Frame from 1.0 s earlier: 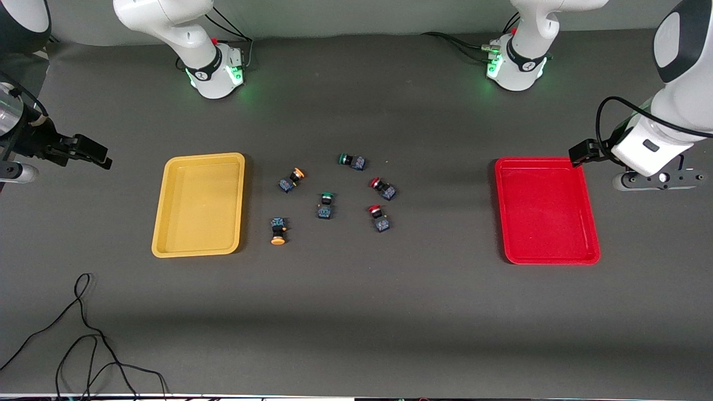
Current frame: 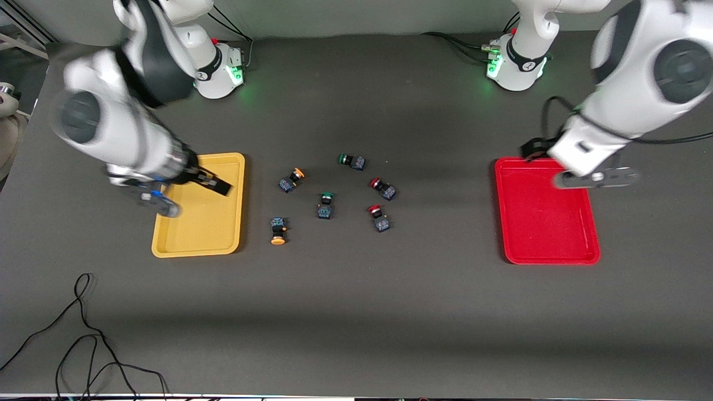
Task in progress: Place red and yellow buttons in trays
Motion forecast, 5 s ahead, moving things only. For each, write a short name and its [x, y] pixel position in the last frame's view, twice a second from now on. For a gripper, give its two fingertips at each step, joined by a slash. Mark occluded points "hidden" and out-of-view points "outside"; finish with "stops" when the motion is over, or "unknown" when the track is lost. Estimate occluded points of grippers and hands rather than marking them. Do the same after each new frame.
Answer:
yellow-capped button: [292, 179] [292, 179] [292, 179] [292, 179] [286, 178] [255, 179] [195, 184] hidden [191, 189] stops
yellow-capped button: [278, 231] [278, 231] [278, 231] [278, 231] [278, 231] [278, 231] [278, 231] [278, 231] [278, 231] [251, 229] [214, 227]
red-capped button: [383, 188] [383, 188] [383, 188] hidden hidden [465, 196] [528, 190] [529, 193] hidden hidden hidden
robot's left gripper: [528, 160]/[570, 157] [421, 184]/[453, 175] [381, 203]/[406, 191] [376, 198]/[395, 188] [386, 200]/[397, 194] [469, 198]/[484, 193] [528, 194]/[542, 191] [523, 195]/[539, 191] [514, 201]/[545, 193] [408, 217]/[434, 199] [374, 234]/[395, 216]
robot's right gripper: [199, 173]/[228, 190] [255, 165]/[278, 182] [276, 164]/[296, 181] [278, 170]/[298, 186] [280, 181]/[288, 189] [245, 179]/[255, 186] [186, 186]/[200, 195] [206, 196]/[232, 211] [256, 220]/[281, 232] [267, 229]/[285, 237] [255, 229]/[266, 234]

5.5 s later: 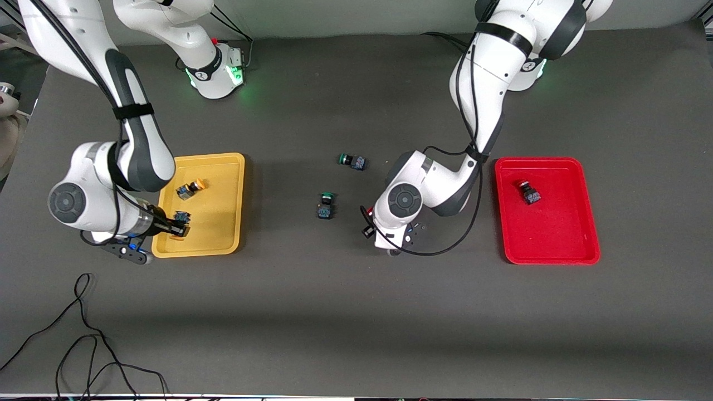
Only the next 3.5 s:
yellow-capped button: [180, 225] [191, 227] [198, 232] stops
red-capped button: [378, 219] [404, 216] [509, 216] [554, 220] [562, 225] stops
robot's left gripper: [371, 231]/[386, 218] [401, 220]/[412, 212] [503, 218]/[517, 213] [551, 224]/[565, 222] [558, 225]/[577, 224] [574, 207]/[612, 206] [602, 169]/[649, 166] [597, 165]/[643, 162]
robot's right gripper: [175, 225]/[187, 230] [184, 227]/[196, 232] [174, 226]/[199, 237] [164, 232]/[191, 243] [133, 242]/[164, 250] [72, 190]/[110, 193] [83, 167]/[121, 168] [77, 167]/[117, 168]

